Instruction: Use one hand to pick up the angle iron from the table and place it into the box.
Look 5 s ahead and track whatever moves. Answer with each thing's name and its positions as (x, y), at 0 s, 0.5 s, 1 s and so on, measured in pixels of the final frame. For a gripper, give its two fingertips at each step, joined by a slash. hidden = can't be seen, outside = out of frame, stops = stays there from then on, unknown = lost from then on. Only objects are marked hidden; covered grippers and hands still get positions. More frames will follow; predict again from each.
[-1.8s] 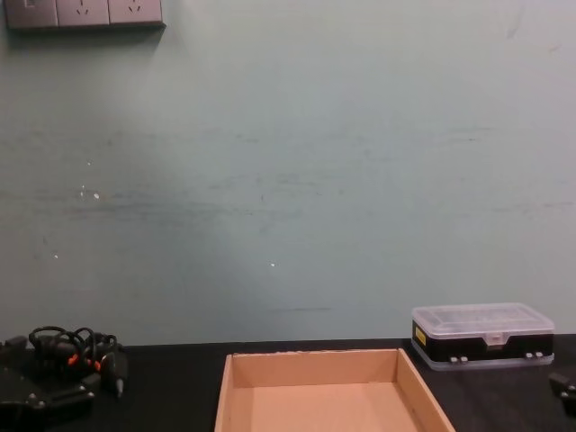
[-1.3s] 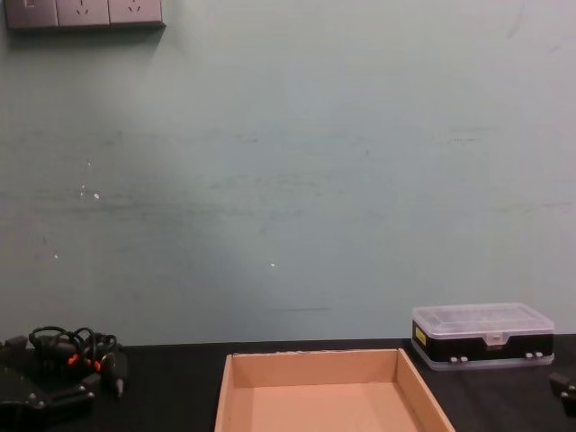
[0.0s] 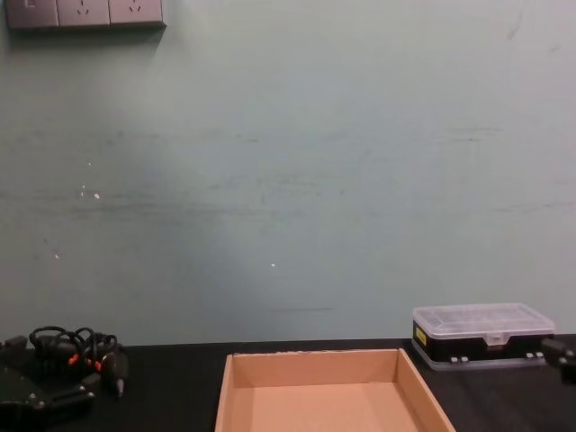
robot's right gripper: (550, 350)/outside (543, 328)/outside outside/(559, 385) outside outside outside outside outside outside outside outside/(461, 422)

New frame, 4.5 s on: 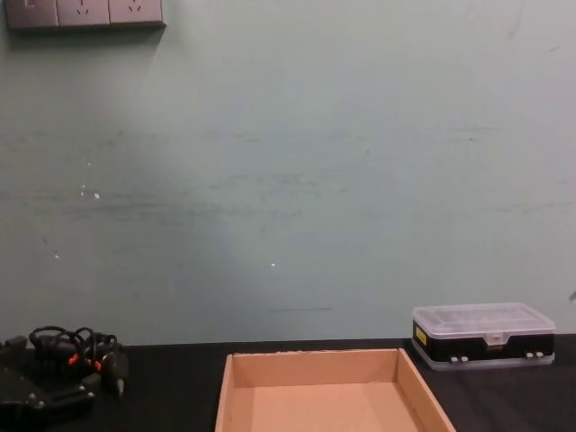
silver angle iron bracket: hidden (468, 428) (437, 407) (407, 386) (394, 406) (392, 413) (393, 428) stops
robot's right gripper: outside outside/(461, 422) (417, 337)/(432, 311) (391, 357)/(408, 340) (382, 411)/(400, 396) (379, 419)/(398, 403) (373, 408)/(409, 377) (386, 373)/(424, 331) outside/(386, 414) outside outside

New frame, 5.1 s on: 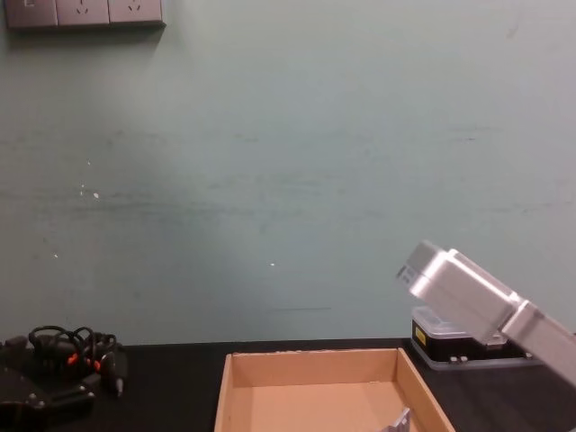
silver angle iron bracket: hidden hidden hidden hidden hidden hidden (328, 403) (322, 396) (320, 406) (323, 417) (335, 429)
robot's right gripper: outside outside outside outside outside outside (326, 421)/(340, 387) (318, 409)/(335, 382) (311, 415)/(328, 390) (314, 425)/(333, 400) (313, 412)/(347, 369)

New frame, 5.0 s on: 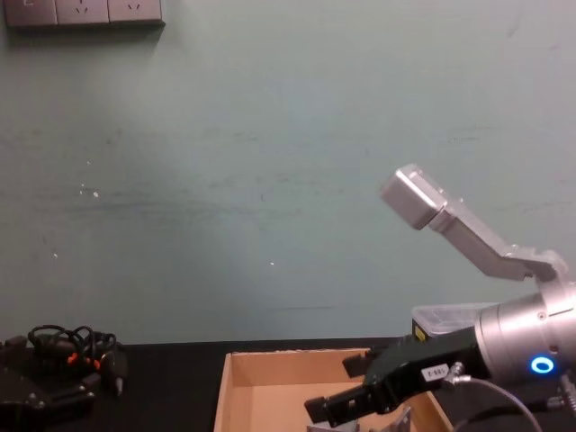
robot's right gripper: (313, 412)/(347, 369) (339, 390)/(371, 338) outside/(378, 411) outside outside outside outside outside outside outside outside

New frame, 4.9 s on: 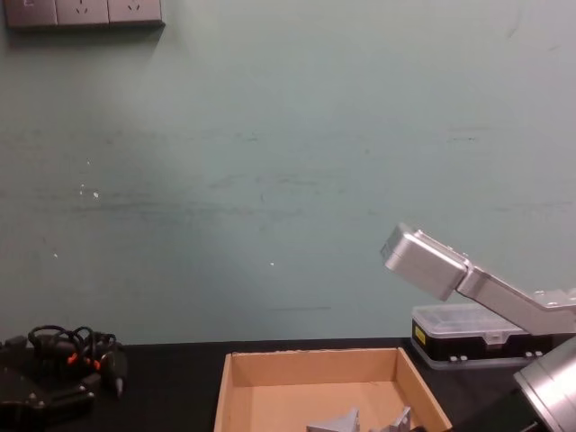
silver angle iron bracket: hidden (355, 358) (354, 315) (356, 325) (360, 341) (363, 356) (366, 371) (347, 387) (335, 390) stops
robot's right gripper: outside (327, 430)/(334, 400) (324, 303)/(343, 286) (331, 304)/(354, 294) (332, 327)/(356, 319) (333, 341)/(359, 334) (337, 356)/(363, 348) (332, 362)/(364, 352) (323, 347)/(376, 331) (355, 306)/(412, 287) (445, 326)/(509, 299)

